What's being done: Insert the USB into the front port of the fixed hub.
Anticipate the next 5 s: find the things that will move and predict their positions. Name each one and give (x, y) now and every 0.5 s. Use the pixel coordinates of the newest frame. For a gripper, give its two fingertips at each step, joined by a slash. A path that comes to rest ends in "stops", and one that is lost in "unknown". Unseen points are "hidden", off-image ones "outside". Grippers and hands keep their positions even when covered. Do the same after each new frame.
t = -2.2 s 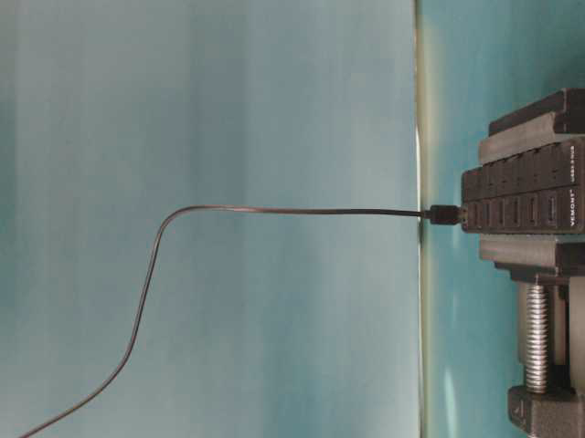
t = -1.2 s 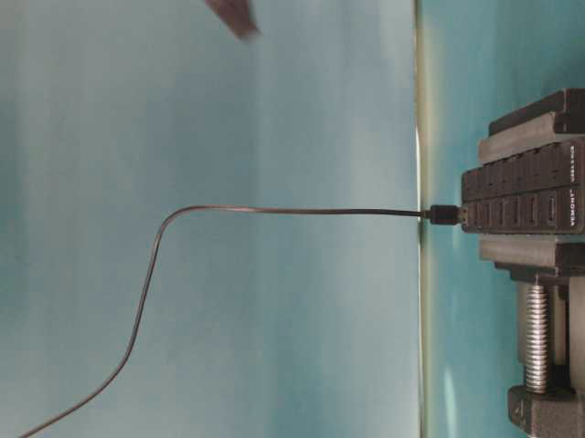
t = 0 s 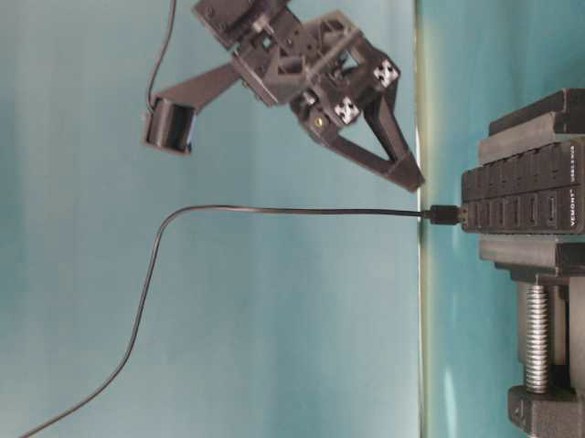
black USB cable plug: (446, 215) (446, 215) (446, 215) (446, 215) (446, 215) (446, 215) (442, 216) (426, 213) (409, 210) (412, 214) (414, 218)
black robot gripper: (418, 188)/(420, 185) (438, 182)/(439, 180) (443, 197)/(440, 194) (452, 227)/(445, 221) (454, 230)/(446, 223) (453, 228)/(448, 223) (444, 227)/(442, 223) (426, 224)/(424, 221) (409, 221)/(408, 218) (413, 225)/(411, 222) (416, 230)/(415, 225)

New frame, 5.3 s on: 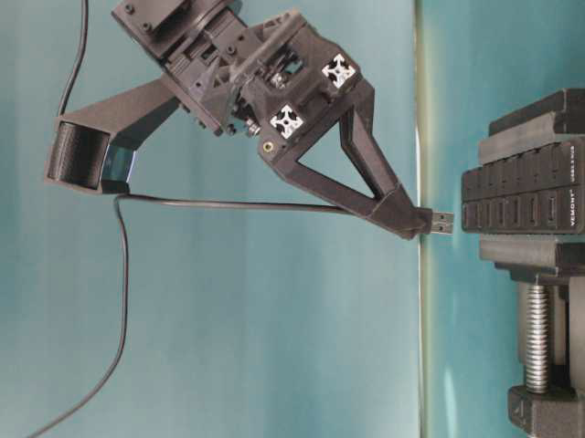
black USB cable plug: (416, 220) (466, 209) (508, 208) (514, 207) (520, 208) (526, 208) (531, 209) stops
black robot gripper: (418, 233)/(417, 227) (470, 225)/(468, 219) (516, 224)/(511, 218) (522, 224)/(517, 218) (531, 224)/(527, 219) (541, 225)/(536, 219) (551, 225)/(545, 219) (564, 225)/(551, 217) (578, 225)/(557, 215) (578, 203)/(555, 196) (548, 199)/(530, 195)

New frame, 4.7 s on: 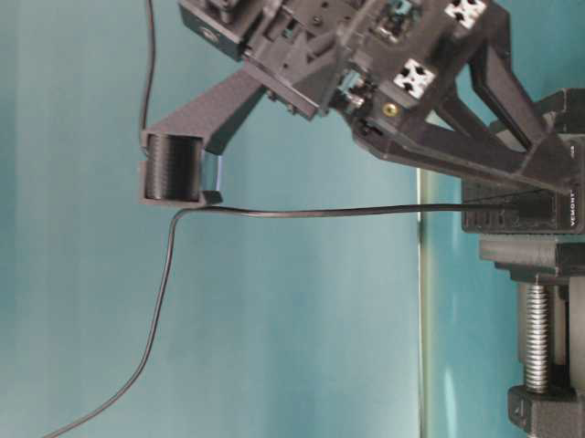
black robot gripper: (574, 187)/(551, 183) (529, 208)/(515, 203) (494, 225)/(487, 220) (499, 230)/(493, 224) (503, 235)/(498, 229) (506, 237)/(503, 231) (512, 235)/(508, 229) (524, 230)/(518, 225) (535, 226)/(528, 222) (513, 197)/(504, 195) (467, 151)/(456, 153)

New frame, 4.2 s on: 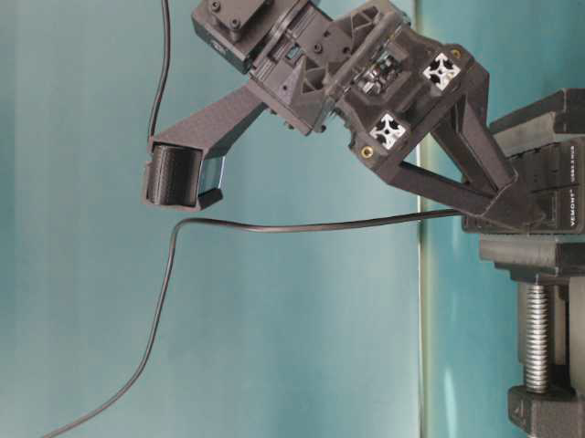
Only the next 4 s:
black robot gripper: (540, 224)/(532, 220) (494, 178)/(484, 178) (449, 132)/(437, 136) (418, 98)/(406, 106) (410, 79)/(399, 90) (402, 61)/(393, 74) (398, 48)/(389, 64) (402, 48)/(393, 63) (409, 52)/(399, 67)

